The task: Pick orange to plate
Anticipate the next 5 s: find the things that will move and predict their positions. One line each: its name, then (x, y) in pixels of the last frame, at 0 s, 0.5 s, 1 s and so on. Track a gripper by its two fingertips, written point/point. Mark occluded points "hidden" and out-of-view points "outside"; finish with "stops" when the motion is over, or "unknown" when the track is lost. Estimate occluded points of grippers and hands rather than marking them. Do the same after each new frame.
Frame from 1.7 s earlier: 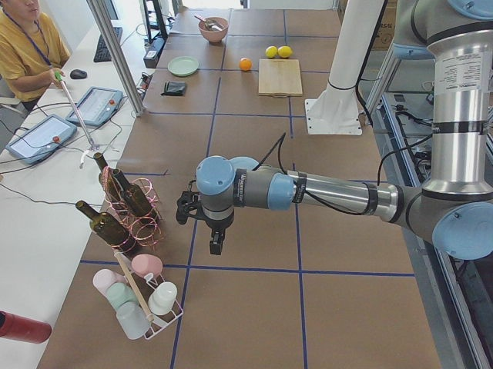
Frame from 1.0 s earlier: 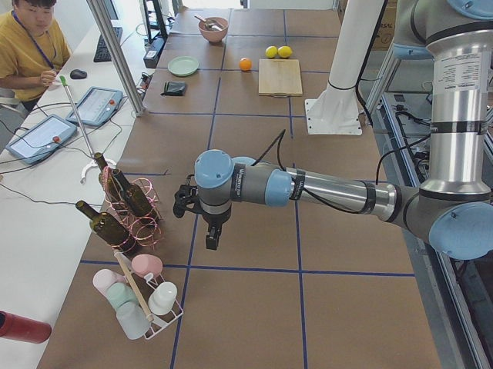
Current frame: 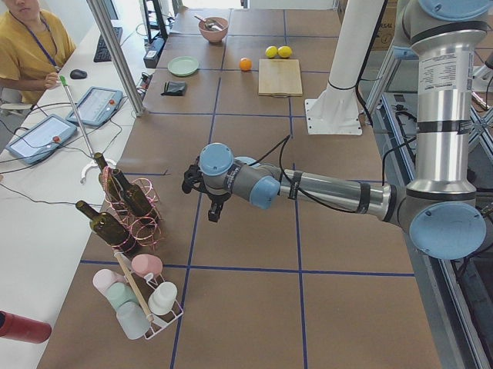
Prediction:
light blue plate: (241, 174) (241, 174) (241, 174) (241, 174) (240, 162) (239, 141) (238, 120) (239, 108) (240, 109) stops
robot's left gripper: (219, 214)/(226, 191) (227, 204)/(230, 184) (232, 202)/(233, 185) (234, 200)/(236, 186) (238, 196)/(239, 188) (239, 180)/(239, 180) (237, 132)/(237, 131) (240, 116)/(240, 116) (243, 122)/(243, 122) (244, 121)/(244, 118) (243, 116)/(242, 103)
robot's right gripper: (241, 1)/outside (242, 3)/outside (242, 5)/outside (242, 5)/(242, 0) (242, 6)/(241, 0) (241, 5)/(241, 0) (241, 5)/outside (241, 5)/outside (241, 6)/(240, 1) (241, 13)/(239, 8) (237, 35)/(238, 30)

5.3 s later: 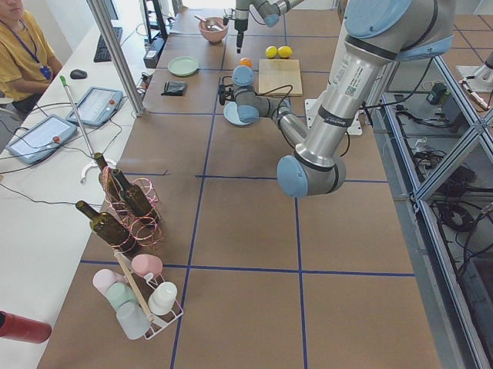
orange fruit: (245, 64) (245, 64) (245, 64) (245, 64) (245, 64) (243, 65) (242, 66) (241, 85) (240, 107) stops
robot's right gripper: (236, 48)/(238, 43) (237, 55)/(239, 49) (239, 59)/(241, 53) (240, 62)/(242, 55) (241, 65)/(242, 58) (241, 65)/(242, 58) (235, 68)/(237, 64) (227, 91)/(232, 86) (231, 107)/(235, 101) stops

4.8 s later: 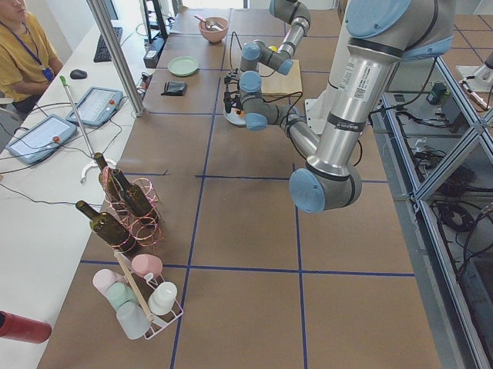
robot's left gripper: (248, 124)/(246, 106) (248, 123)/(246, 106) (247, 124)/(246, 106) (247, 123)/(246, 106) (247, 126)/(246, 108) (241, 142)/(245, 124) (212, 180)/(225, 162) (198, 234)/(215, 214) (211, 252)/(226, 229) (208, 248)/(222, 224) (208, 248)/(223, 224)
robot's right gripper: (234, 109)/(238, 103) (233, 109)/(237, 102) (233, 109)/(237, 102) (232, 107)/(237, 99) (233, 80)/(237, 74) (233, 41)/(233, 35) (236, 12)/(234, 6) (241, 2)/outside stops

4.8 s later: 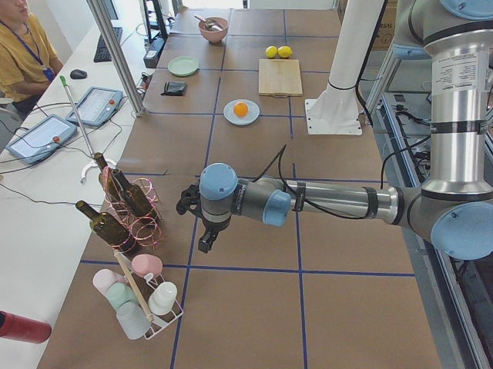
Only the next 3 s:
robot's left gripper: (208, 247)/(223, 224) (208, 248)/(222, 225) (209, 252)/(222, 228) (212, 258)/(225, 233) (216, 261)/(228, 236) (224, 265)/(234, 239) (229, 260)/(238, 233)

